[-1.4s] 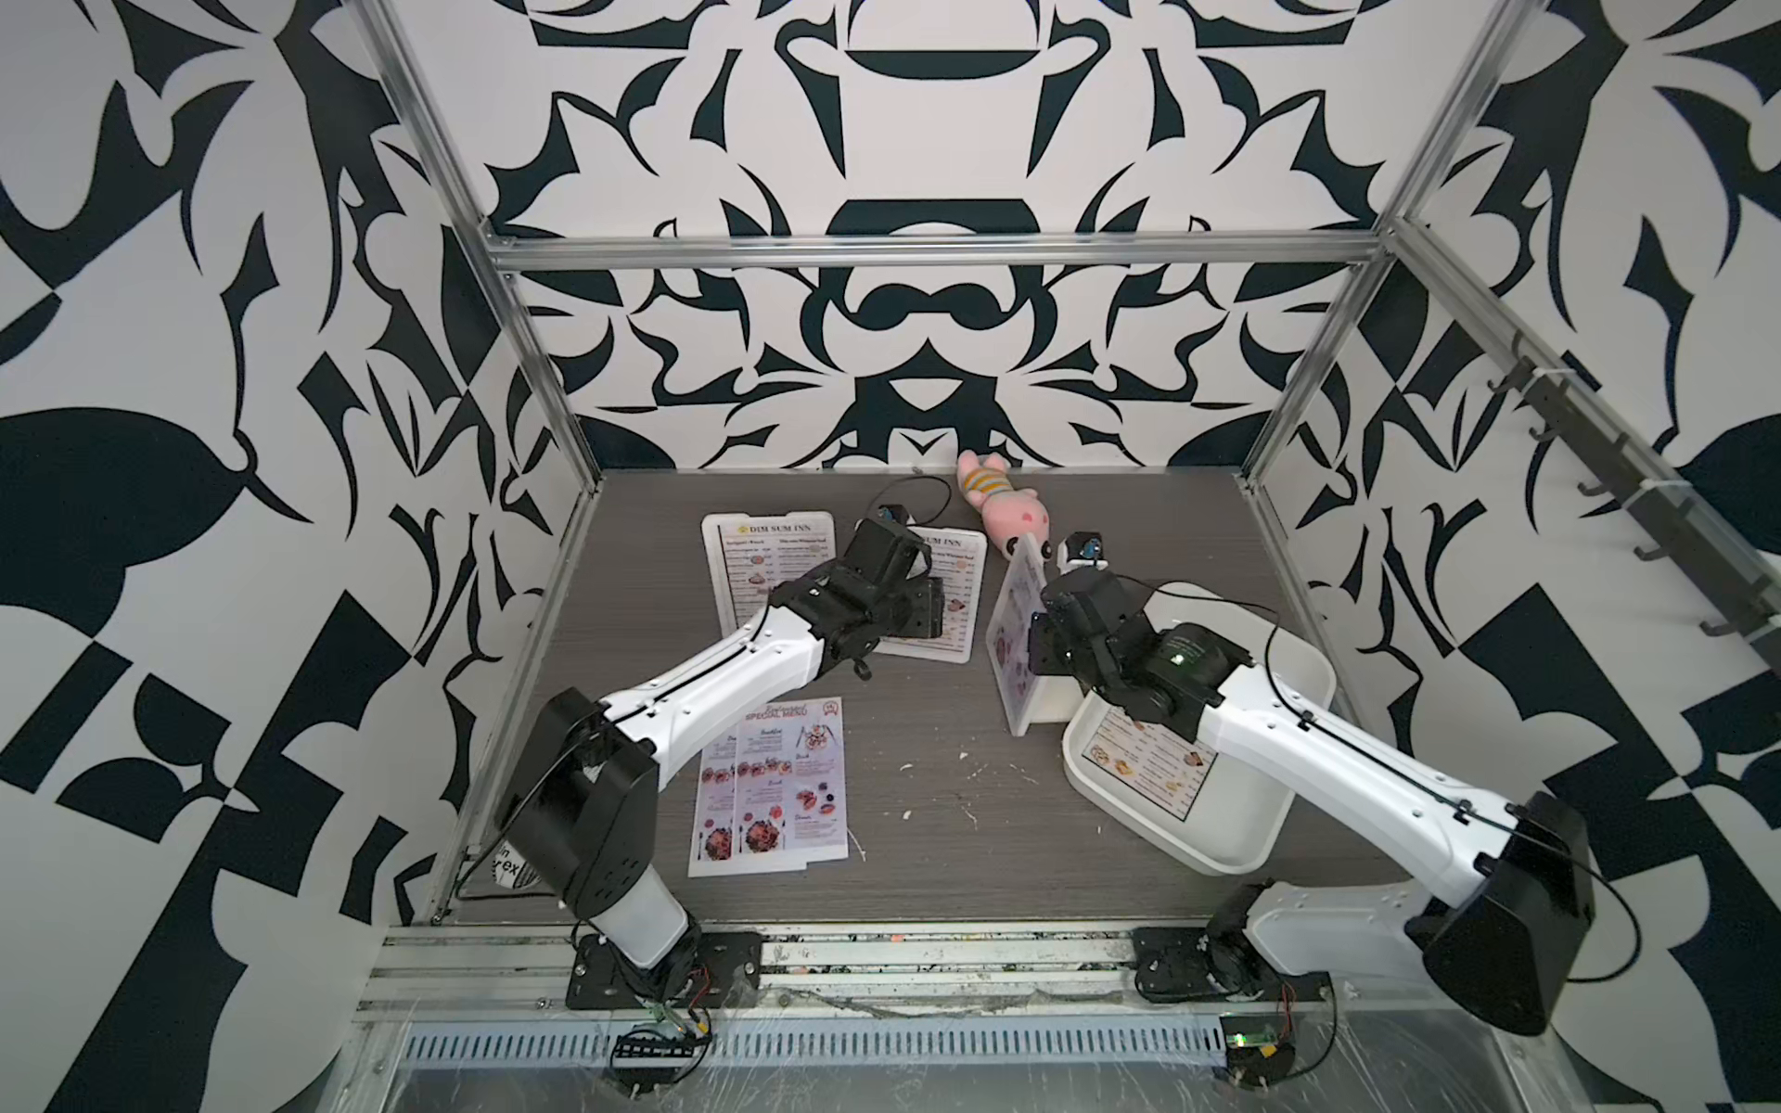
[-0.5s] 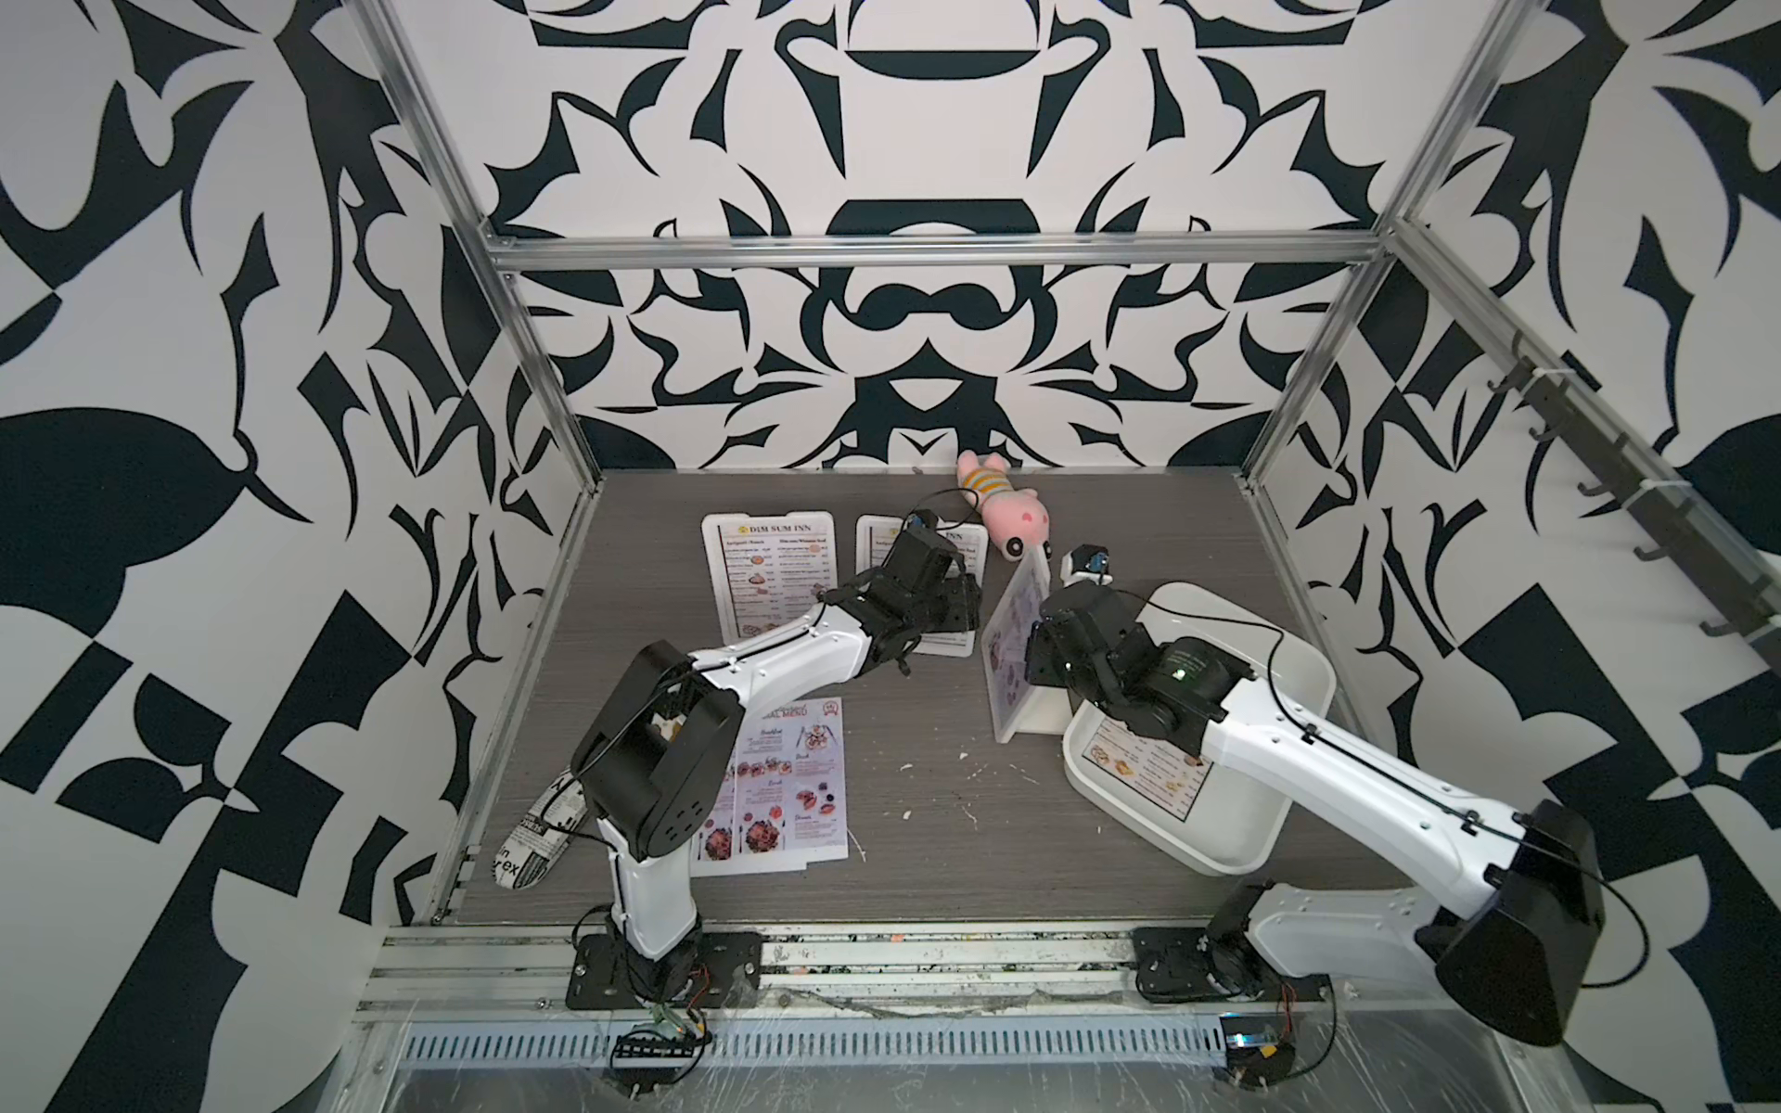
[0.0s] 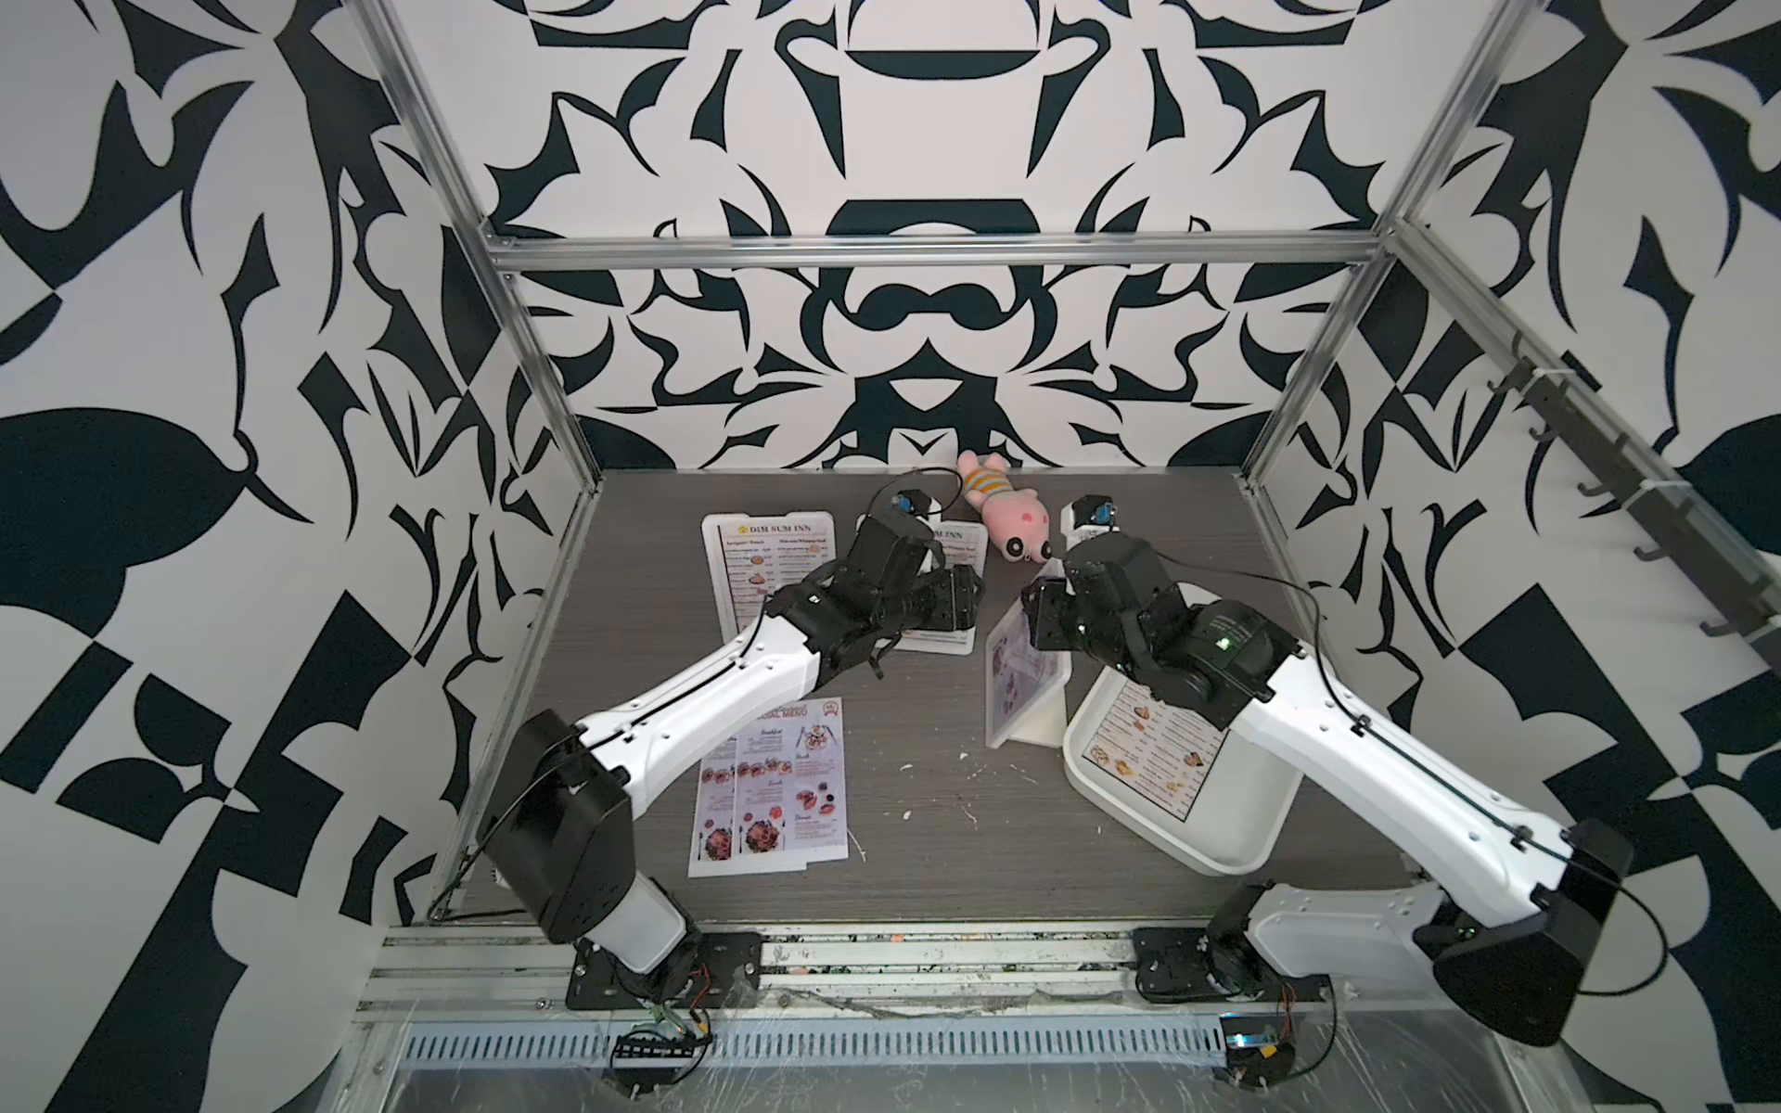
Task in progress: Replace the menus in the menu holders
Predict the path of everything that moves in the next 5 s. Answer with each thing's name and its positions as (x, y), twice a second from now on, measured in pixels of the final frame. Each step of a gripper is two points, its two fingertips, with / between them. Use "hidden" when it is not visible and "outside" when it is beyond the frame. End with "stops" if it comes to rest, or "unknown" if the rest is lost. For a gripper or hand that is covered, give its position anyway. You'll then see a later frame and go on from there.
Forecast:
right gripper: (1027, 593)/(1032, 637) (1037, 590)/(1041, 634) (1048, 588)/(1049, 630) (1057, 588)/(1055, 629) (1069, 590)/(1066, 628) (1069, 590)/(1066, 625) stops

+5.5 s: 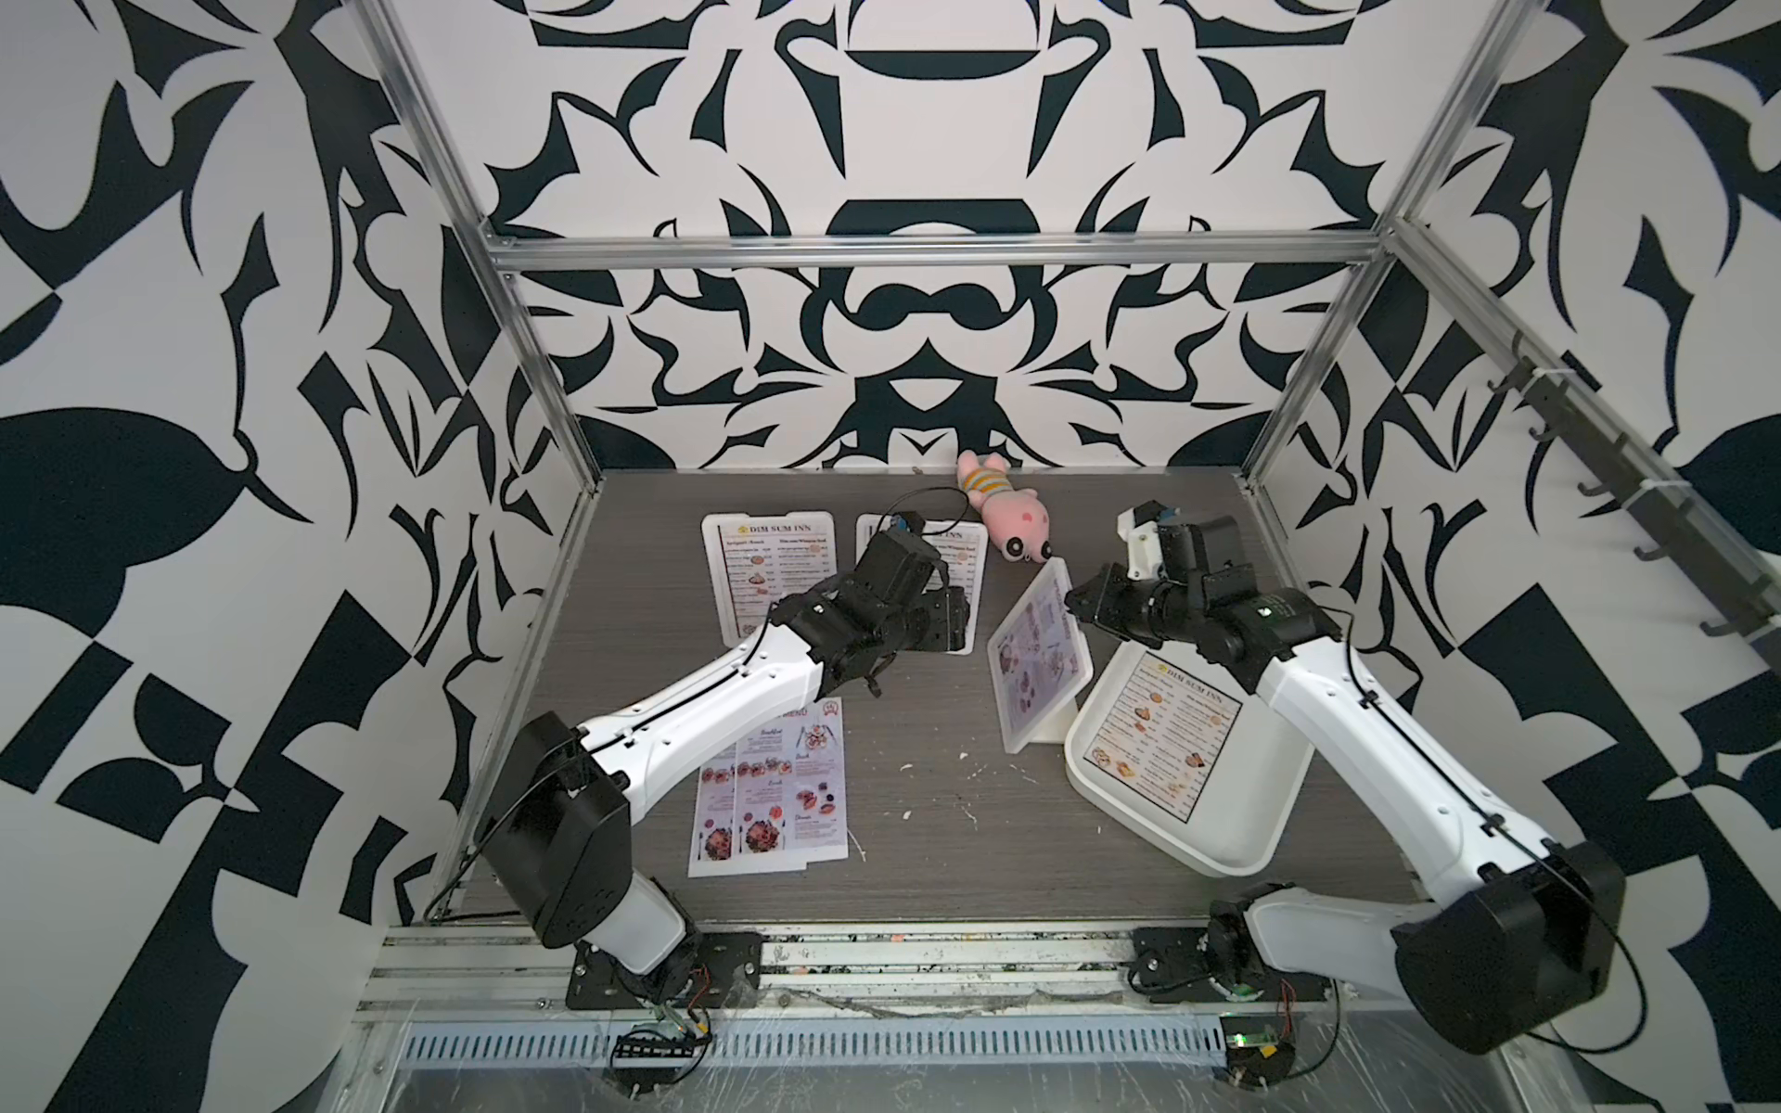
purple special menu sheet: (1035, 657) (1035, 657) (1033, 655) (1035, 652) (1044, 640) (1046, 637) (1054, 628) (1040, 593) (900, 627) (838, 746) (821, 796)
left gripper: (968, 598)/(963, 643) (968, 598)/(963, 643) (968, 598)/(963, 643) (968, 598)/(963, 643) (955, 592)/(949, 638) (938, 581)/(933, 631) (935, 579)/(930, 629) (909, 570)/(907, 619) (800, 537)/(809, 581) (765, 551)/(776, 591) (751, 556)/(762, 595)
right gripper: (1069, 590)/(1071, 609) (1066, 595)/(1069, 612) (1062, 599)/(1063, 610) (1062, 593)/(1062, 601) (1076, 550)/(1079, 560) (1075, 567)/(1080, 580) (1075, 589)/(1078, 597) (1041, 552)/(1045, 561) (881, 615)/(887, 626) (846, 687)/(854, 694) (827, 723)/(840, 732)

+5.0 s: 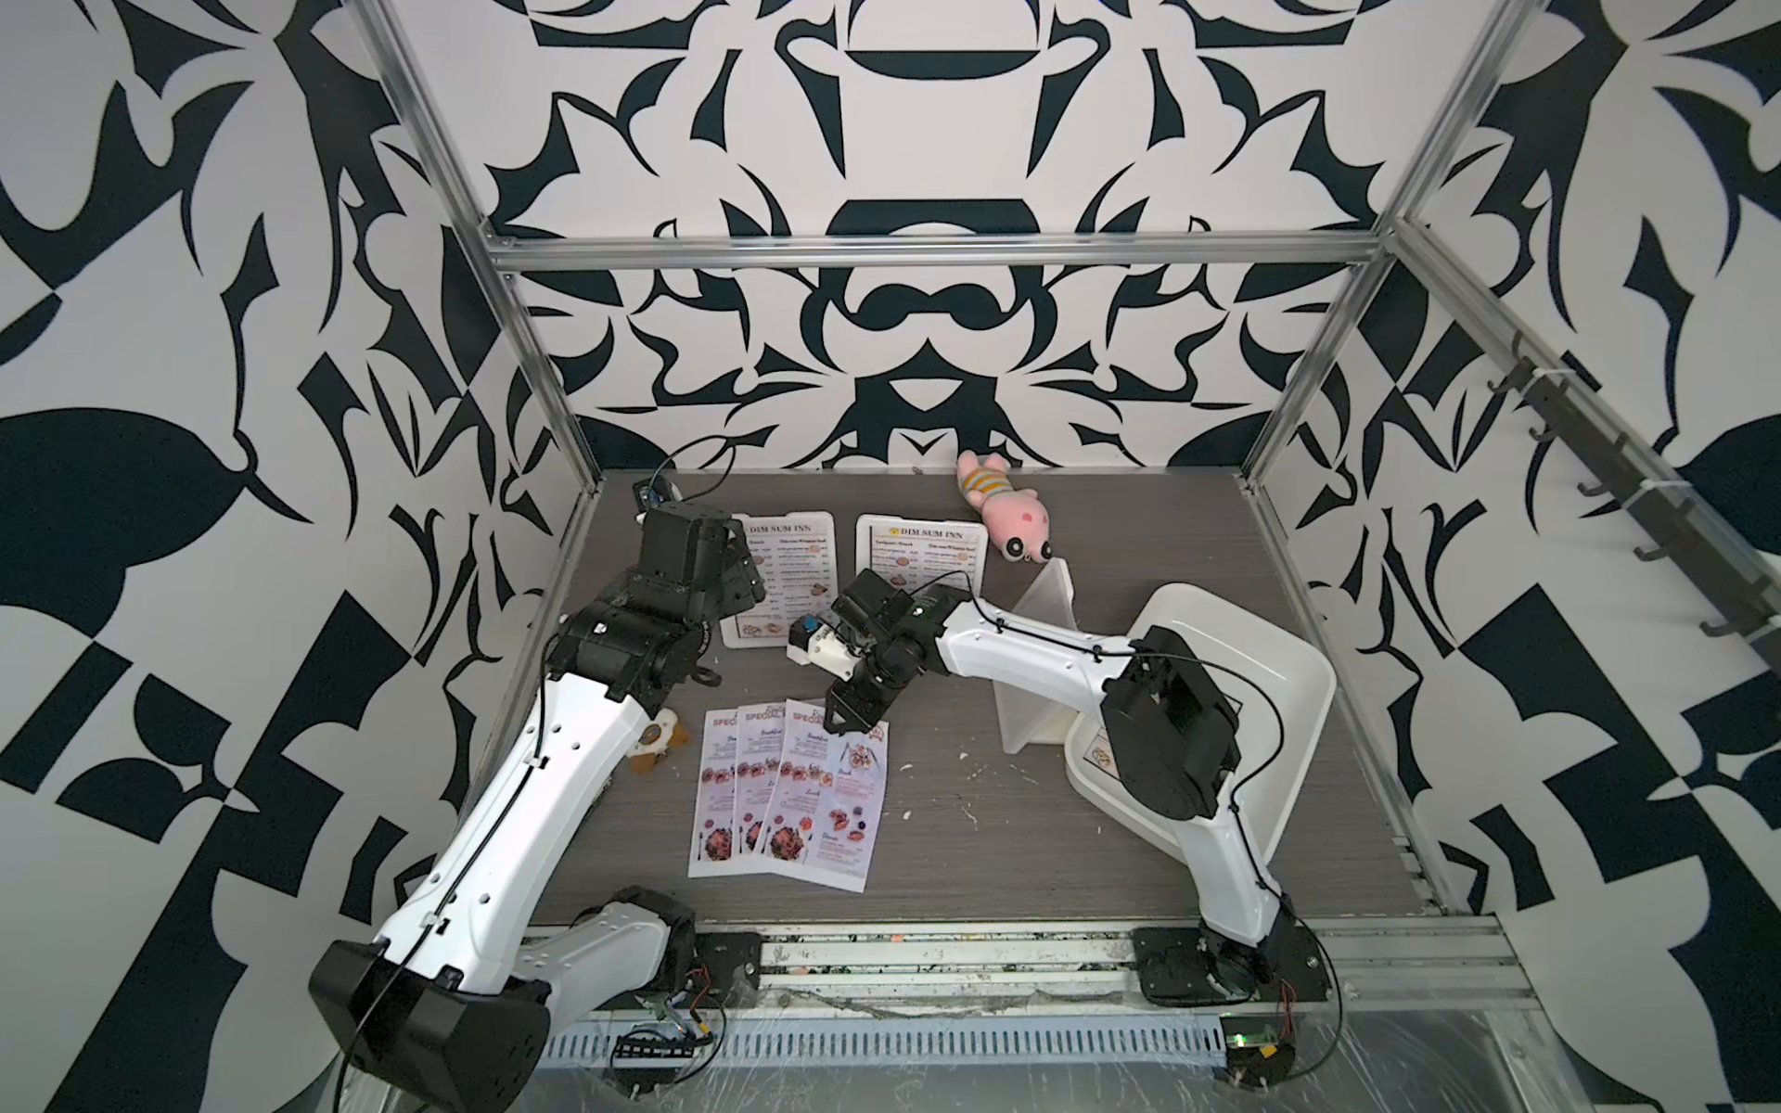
dim sum menu sheet: (1160, 735) (1160, 735) (1160, 735) (1155, 727) (1139, 706) (1125, 694) stops
left gripper: (751, 556)/(762, 595) (771, 565)/(779, 607) (1002, 593)/(993, 640) (1127, 576)/(1104, 628) (1144, 582)/(1118, 632) (1140, 579)/(1115, 628) (1136, 581)/(1111, 626) (1115, 590)/(1092, 639) (1097, 688)/(1072, 736) (1148, 705)/(1126, 748) (1205, 697)/(1186, 736)
right gripper: (827, 723)/(840, 732) (846, 643)/(868, 665) (1160, 609)/(1174, 637) (1181, 691)/(1225, 742) (1154, 666)/(1197, 725) (1133, 654)/(1169, 708) stops

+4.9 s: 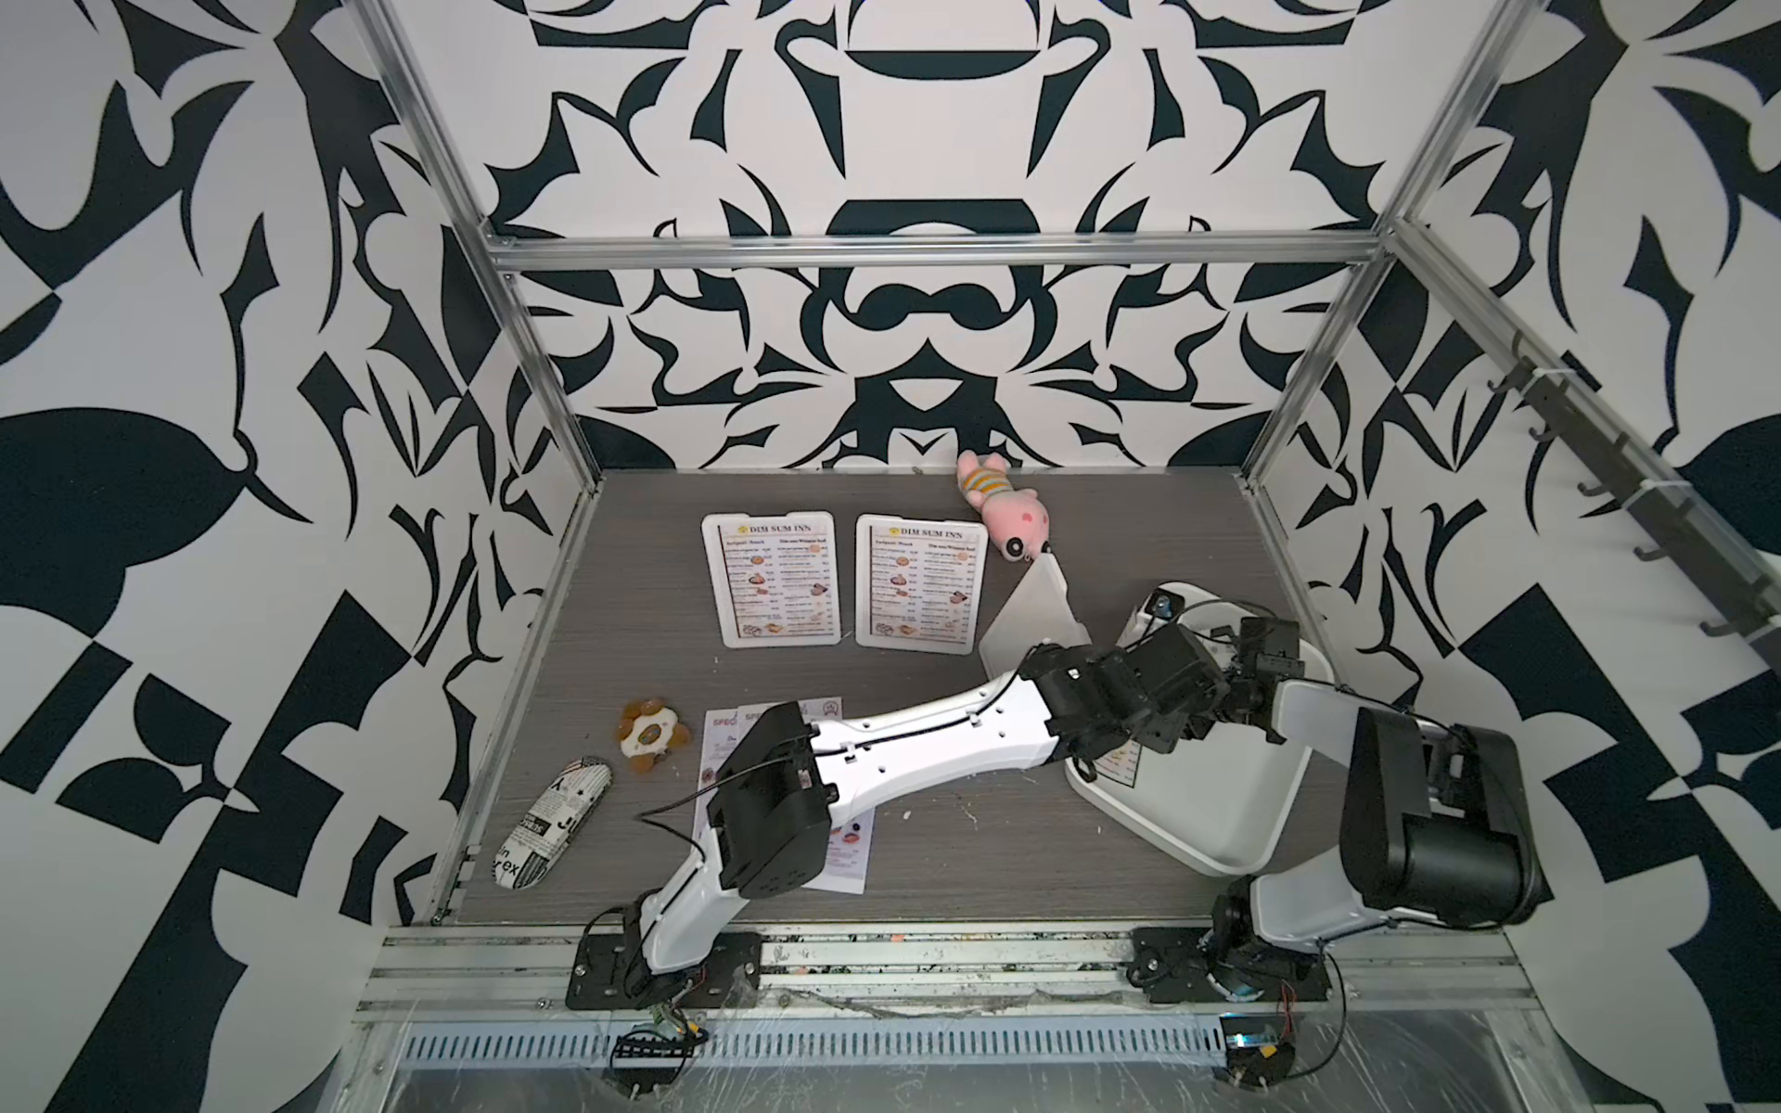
dim sum menu sheet: (1119, 693) (1119, 693) (1119, 693) (1119, 693) (1119, 693) (1119, 693) (1119, 693) (1123, 682) (1125, 618) (1067, 533) (1045, 539)
left gripper: (1202, 698)/(1183, 737) (1216, 693)/(1197, 732) (1211, 687)/(1194, 729) (1213, 687)/(1197, 729) (1189, 679)/(1177, 707) (1177, 677)/(1168, 696) (1172, 679)/(1166, 693) (1172, 672)/(1166, 683) (1165, 624)/(1159, 636) (1087, 551)/(1082, 562) (1055, 553)/(1049, 564)
right gripper: (1127, 662)/(1155, 707) (1127, 662)/(1155, 707) (1127, 662)/(1155, 707) (1127, 662)/(1155, 707) (1127, 662)/(1155, 707) (1127, 662)/(1155, 707) (1127, 662)/(1155, 707) (1151, 652)/(1175, 697) (1193, 594)/(1214, 632) (1143, 536)/(1159, 568) (1082, 559)/(1097, 585)

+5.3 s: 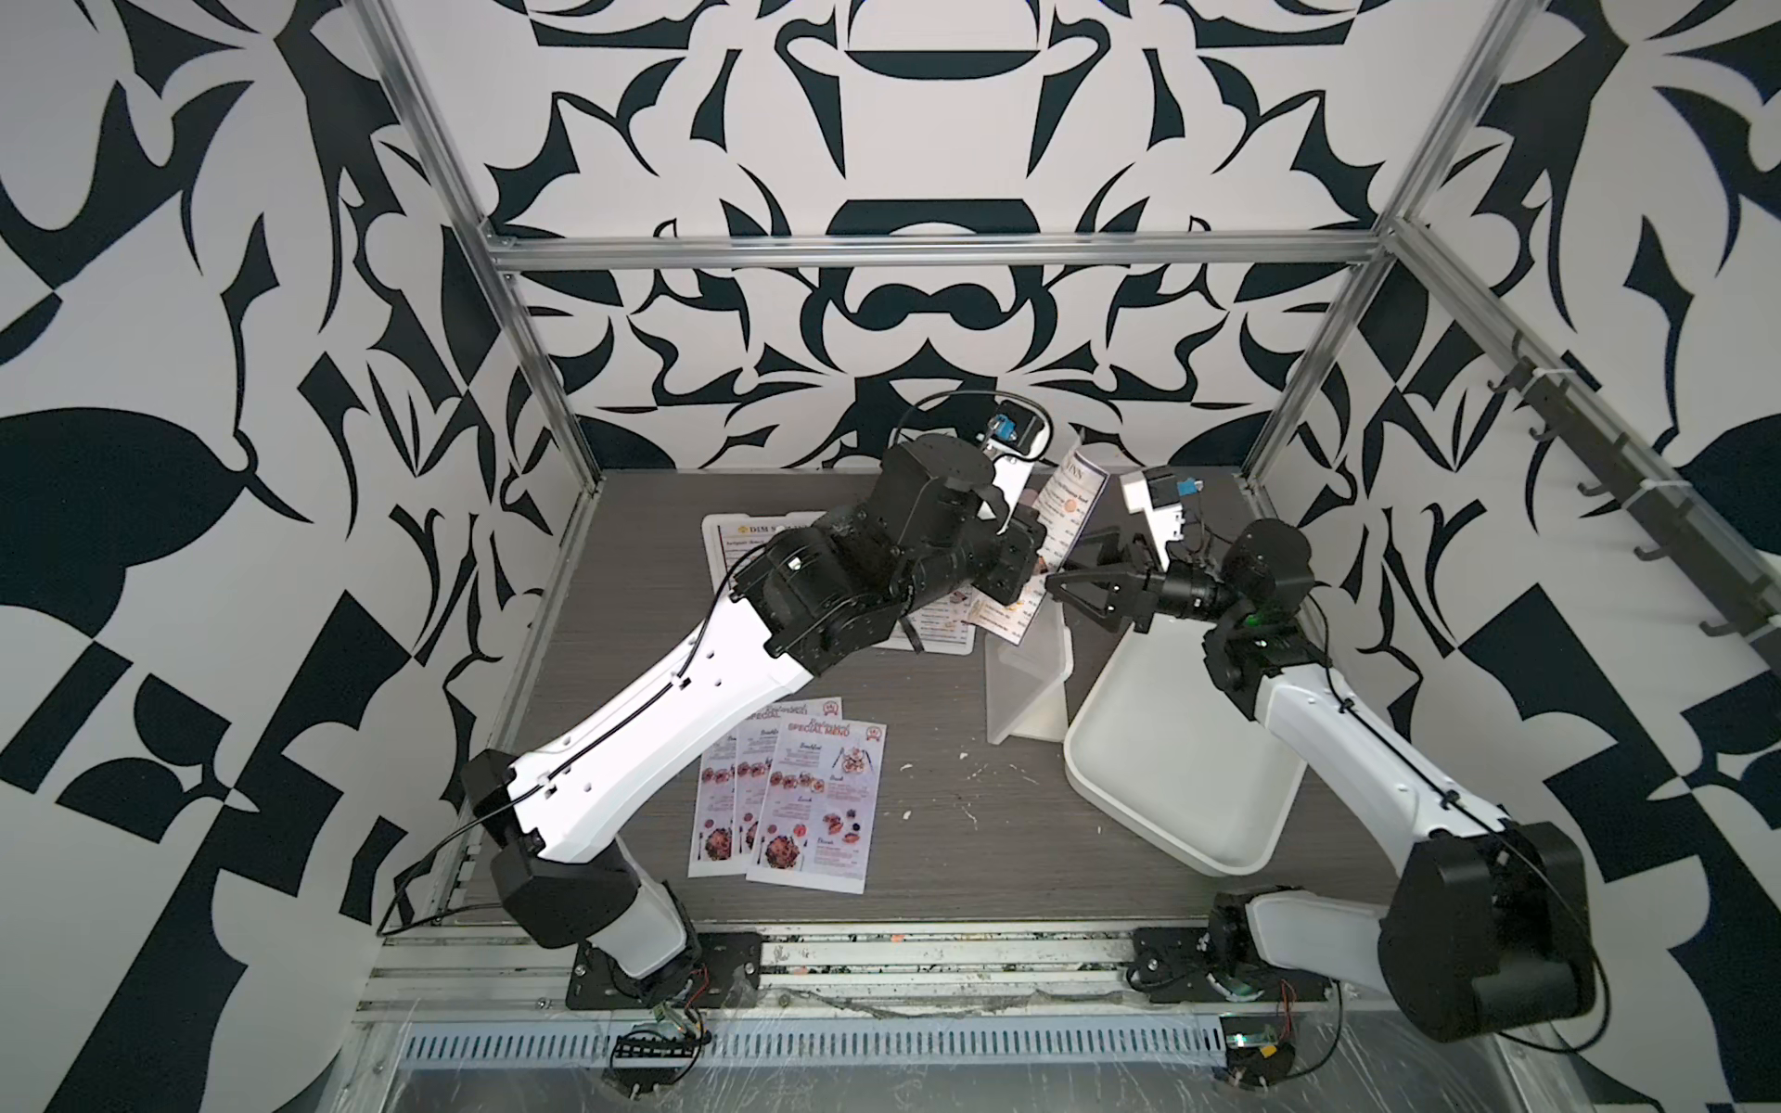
dim sum menu sheet: (1032, 543) (1024, 534) (1026, 534) (1029, 533) (1032, 533) (1035, 532) (1049, 543) (1128, 521) (1178, 541) (1157, 564) (1158, 568)
left gripper: (1035, 554)/(1030, 565) (996, 543)/(993, 551) (1003, 519)/(1000, 528) (1004, 513)/(1001, 521) (1003, 510)/(1000, 518) (1002, 507)/(999, 515) (997, 498)/(979, 535) (970, 580)/(961, 622) (1012, 632)/(1006, 676) (1042, 647)/(1032, 689) (1013, 635)/(1006, 677)
right gripper: (1046, 573)/(1060, 595) (1052, 556)/(1058, 568) (1052, 543)/(1058, 554) (1053, 535)/(1058, 545) (1055, 528)/(1059, 538) (1057, 522)/(1060, 530) (1071, 527)/(1074, 535) (1139, 504)/(1142, 513) (1177, 525)/(1180, 533) (1163, 540)/(1165, 549) (1164, 543)/(1167, 551)

